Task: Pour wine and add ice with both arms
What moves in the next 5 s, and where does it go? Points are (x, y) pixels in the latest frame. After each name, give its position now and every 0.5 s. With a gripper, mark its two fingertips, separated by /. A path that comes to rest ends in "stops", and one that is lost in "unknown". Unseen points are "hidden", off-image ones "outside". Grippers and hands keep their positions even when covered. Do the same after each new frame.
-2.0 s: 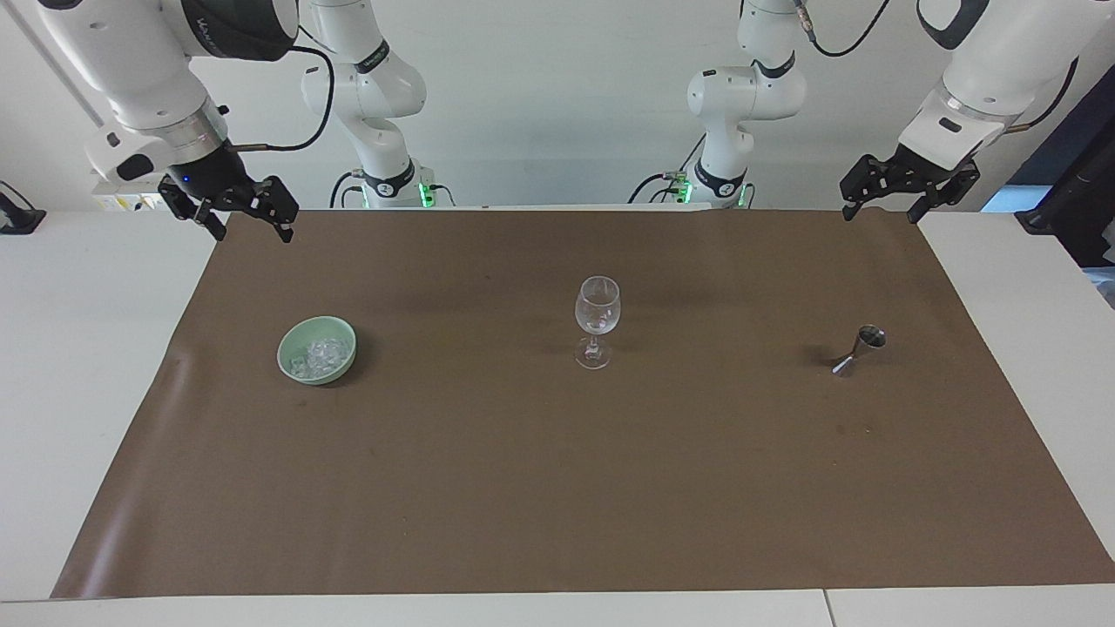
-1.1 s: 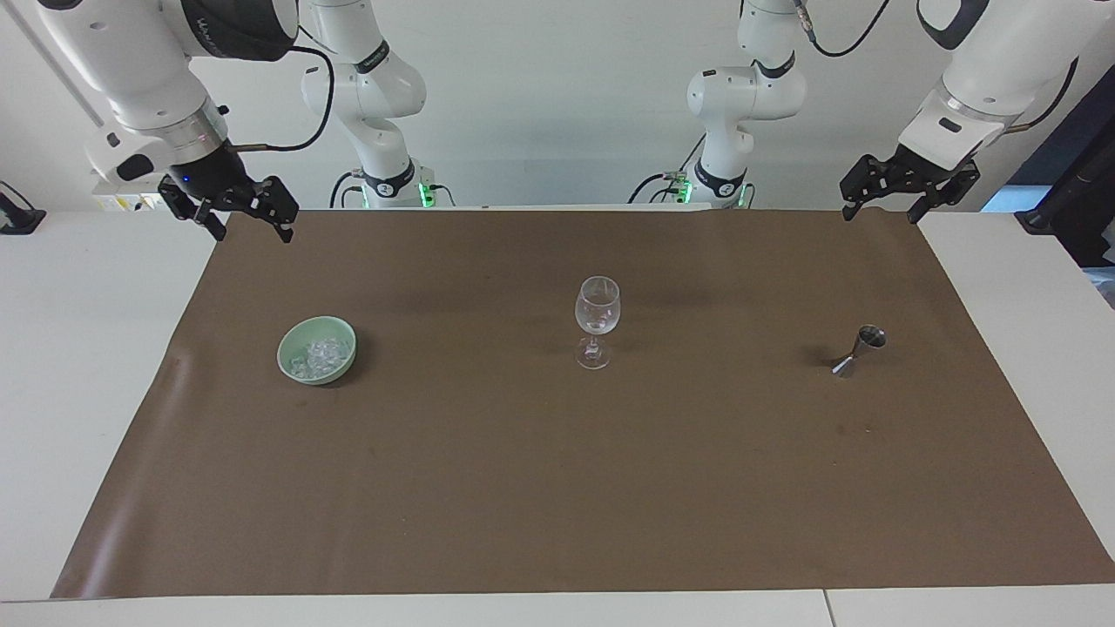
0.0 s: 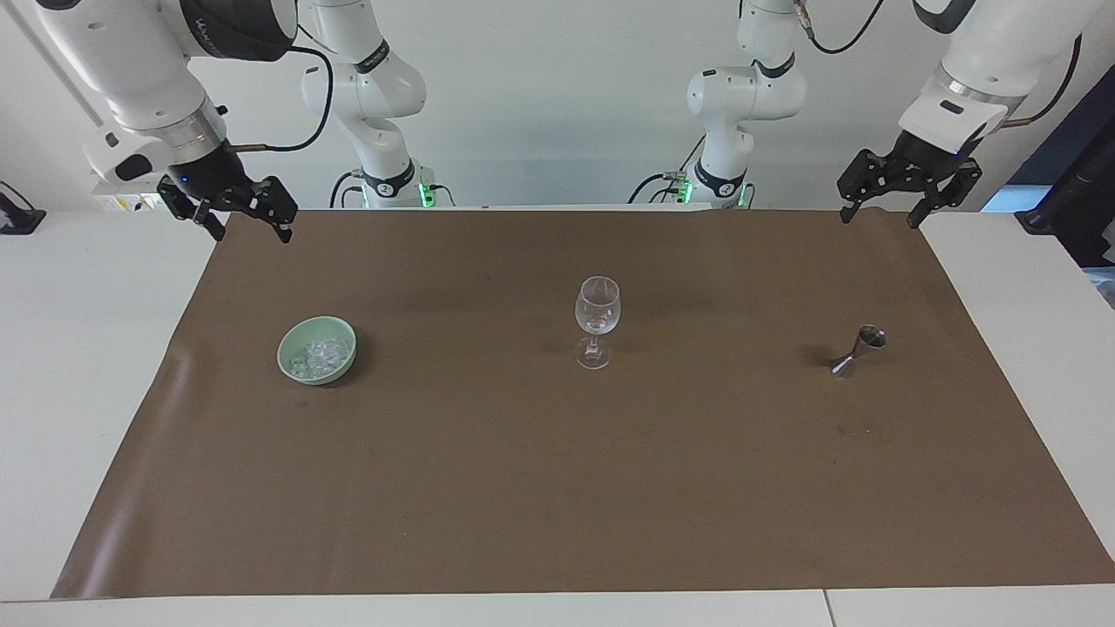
robot's left gripper: (848, 217)/(910, 221) (803, 158)/(869, 167) (843, 164)/(902, 168) (848, 229)/(904, 229) (872, 329)/(892, 297) (919, 380)/(903, 336) (951, 396)/(921, 352) (926, 383)/(897, 343) (898, 377)/(869, 338) (880, 377)/(849, 339) (879, 376)/(845, 340)

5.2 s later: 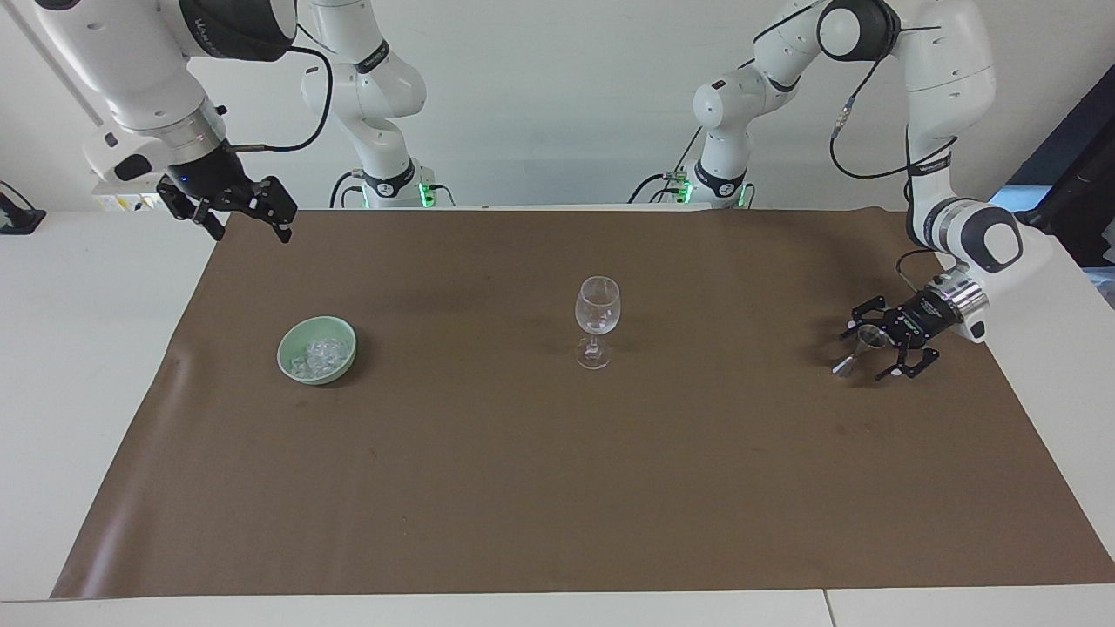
metal jigger: (857, 350) (857, 350) (859, 352) (864, 351) (847, 329) (779, 313) (704, 308) (654, 300) (639, 295) stops
robot's left gripper: (878, 377)/(844, 341) (877, 377)/(843, 341) (862, 371)/(848, 356) (864, 367)/(856, 359) (844, 341)/(836, 332) (781, 325)/(773, 315) (696, 326)/(688, 316) (649, 314)/(646, 305) (636, 309)/(635, 300) (640, 310)/(640, 302) (643, 309)/(644, 302)

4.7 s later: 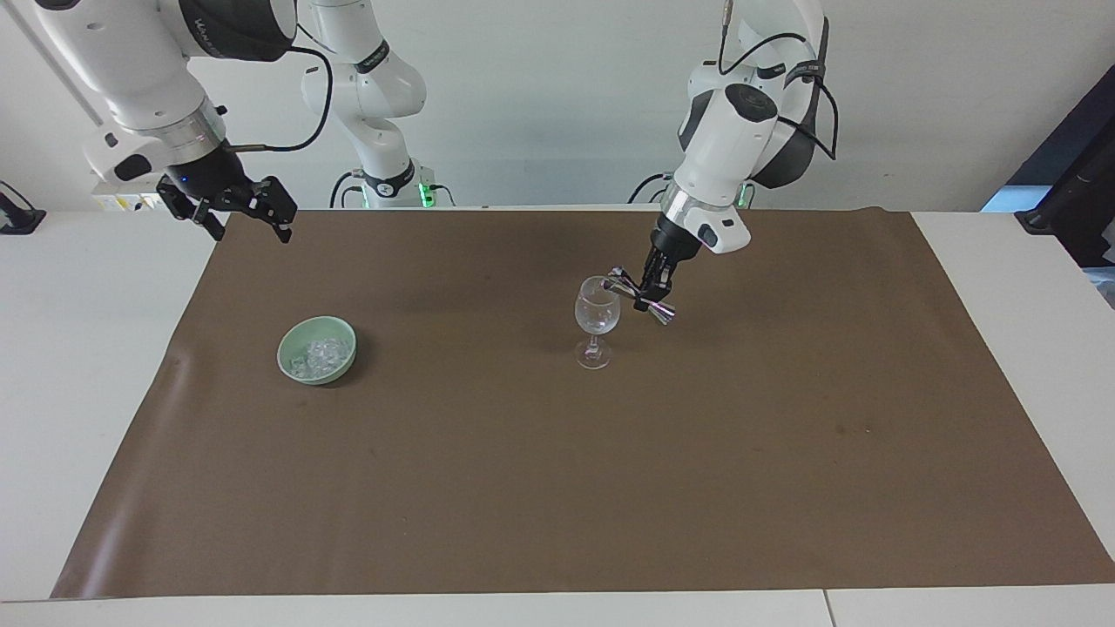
metal jigger: (639, 296) (641, 296) (644, 292) (647, 284) (645, 280) (645, 278) (650, 277) (673, 284) (737, 312) (807, 348) (863, 368)
robot's left gripper: (640, 309)/(641, 301) (645, 309)/(645, 302) (642, 306)/(644, 300) (650, 298)/(652, 291) (648, 291)/(651, 285) (652, 290)/(655, 284) (651, 292)/(653, 285) (675, 298)/(674, 290) (738, 323)/(734, 313) (811, 366)/(804, 357) (870, 386)/(859, 378)
robot's right gripper: (222, 235)/(284, 238) (222, 235)/(284, 238) (222, 235)/(284, 238) (222, 235)/(284, 238) (223, 235)/(285, 238) (225, 247)/(287, 249) (253, 295)/(310, 293) (280, 339)/(331, 337) (290, 349)/(330, 348) (297, 355)/(328, 354) (309, 355)/(320, 355)

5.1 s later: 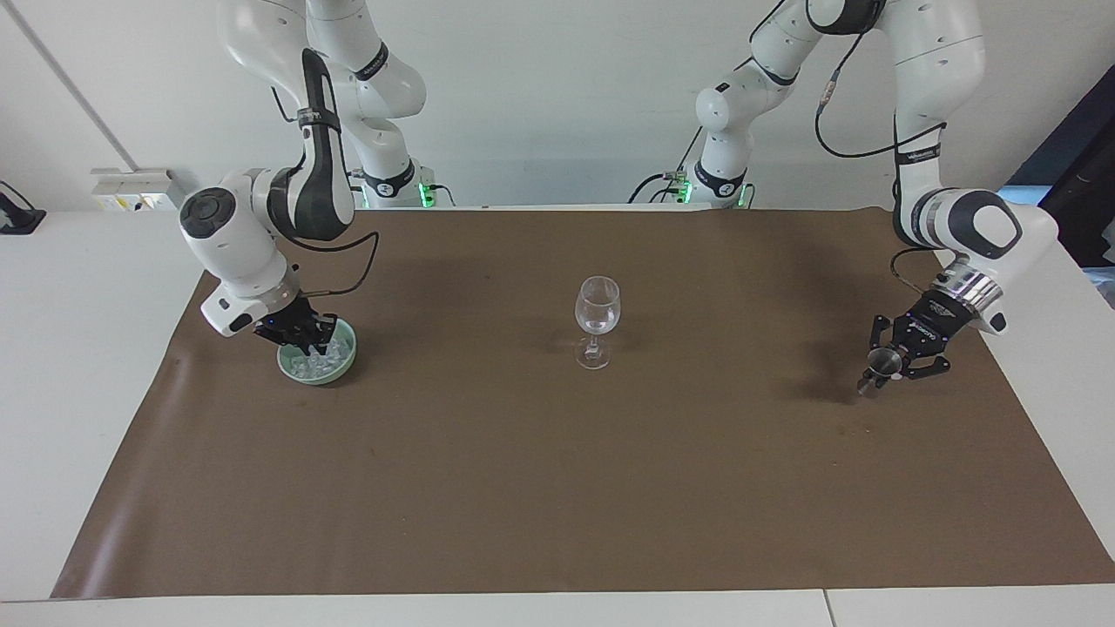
clear ice cube: (317, 350) (333, 323) (447, 289) (567, 264) (611, 272) (604, 290) (601, 291) (603, 320) stops
robot's left gripper: (879, 386)/(869, 378) (895, 386)/(884, 378) (878, 383)/(867, 377) (897, 384)/(868, 366) (917, 365)/(872, 336) (931, 332)/(897, 302) (945, 321)/(936, 287) (898, 316)/(912, 286) (844, 299)/(882, 277) (860, 255)/(911, 243) (856, 221)/(910, 214)
robot's right gripper: (308, 354)/(320, 353) (322, 326)/(335, 325) (441, 293)/(456, 292) (563, 269)/(577, 267) (609, 279)/(622, 277) (597, 300)/(610, 299) (595, 298)/(607, 296) (584, 293)/(617, 290) (549, 290)/(585, 289) (440, 276)/(498, 277) (304, 243)/(370, 247)

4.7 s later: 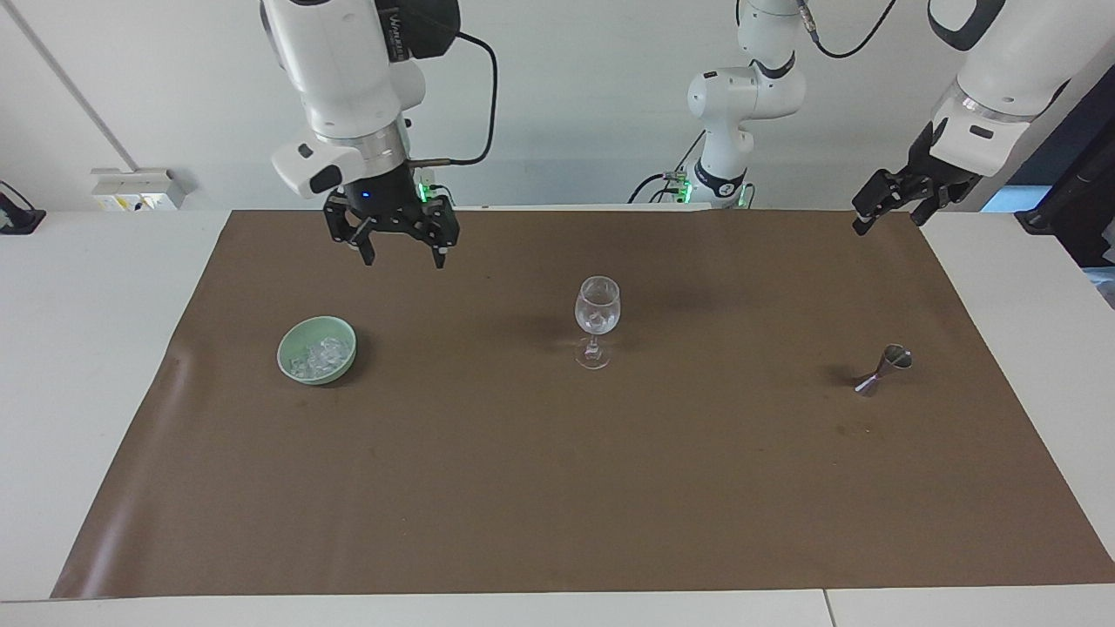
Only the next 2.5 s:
robot's right gripper: (373, 260)/(438, 264) (256, 228)/(323, 232) (207, 219)/(271, 221) (200, 229)/(265, 233) (202, 237)/(265, 242) (205, 237)/(268, 241)

